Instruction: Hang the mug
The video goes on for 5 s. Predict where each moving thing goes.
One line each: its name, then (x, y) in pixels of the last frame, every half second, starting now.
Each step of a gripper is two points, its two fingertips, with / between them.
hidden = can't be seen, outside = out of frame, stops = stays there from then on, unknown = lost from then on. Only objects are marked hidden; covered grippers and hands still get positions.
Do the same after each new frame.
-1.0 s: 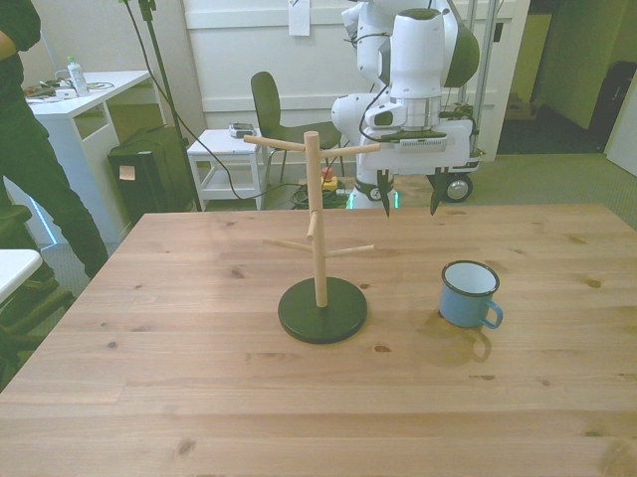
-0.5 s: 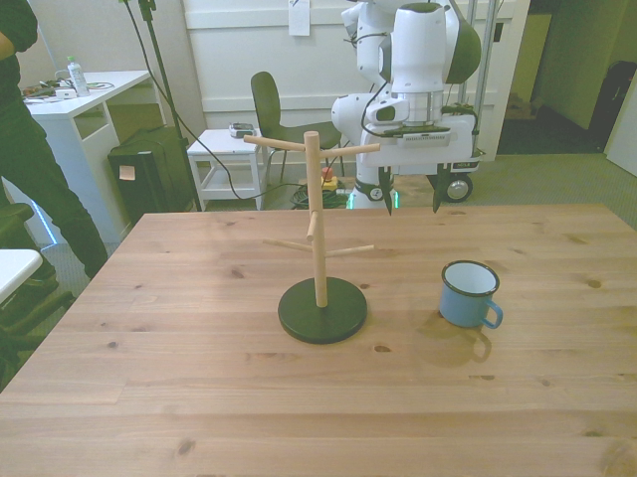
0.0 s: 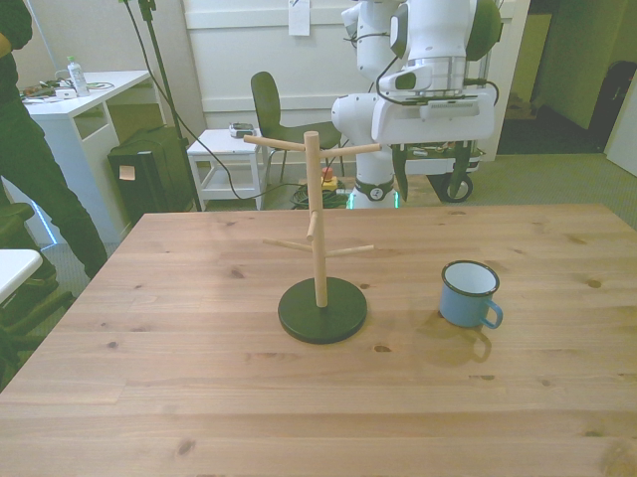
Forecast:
blue enamel mug: (469, 295) (469, 295) (469, 295) (469, 295) (469, 295) (469, 295) (469, 295) (468, 295) (451, 280) (433, 266) (416, 258)
robot gripper: (405, 202)/(451, 199) (438, 227)/(481, 222) (472, 252)/(512, 245) (477, 267)/(516, 259) (475, 277)/(514, 268) (469, 281)/(509, 273) (466, 281)/(493, 276) (472, 284)/(483, 280) (462, 272)/(470, 272) (452, 261)/(457, 264) (436, 254)/(442, 259)

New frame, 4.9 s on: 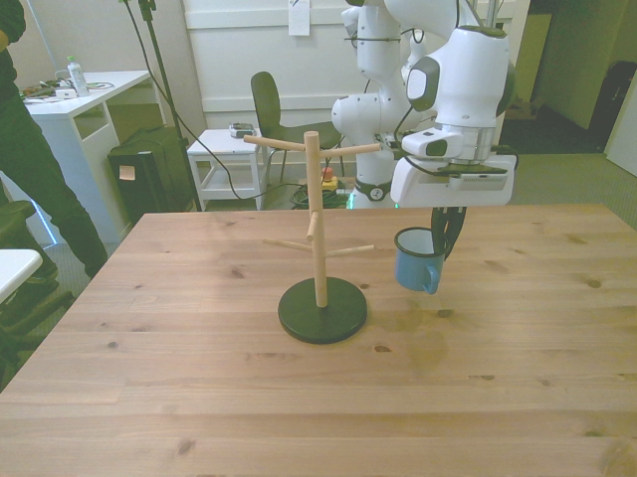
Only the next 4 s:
blue enamel mug: (419, 259) (406, 252) (394, 244) (380, 240) (371, 241) (369, 231) (361, 234) (358, 251) (360, 272)
robot gripper: (439, 255)/(444, 260) (426, 246)/(432, 253) (413, 236)/(420, 245) (398, 229)/(406, 240) (389, 230)/(398, 241) (386, 218)/(396, 231) (377, 219)/(387, 234) (372, 227)/(383, 236) (374, 237)/(386, 236)

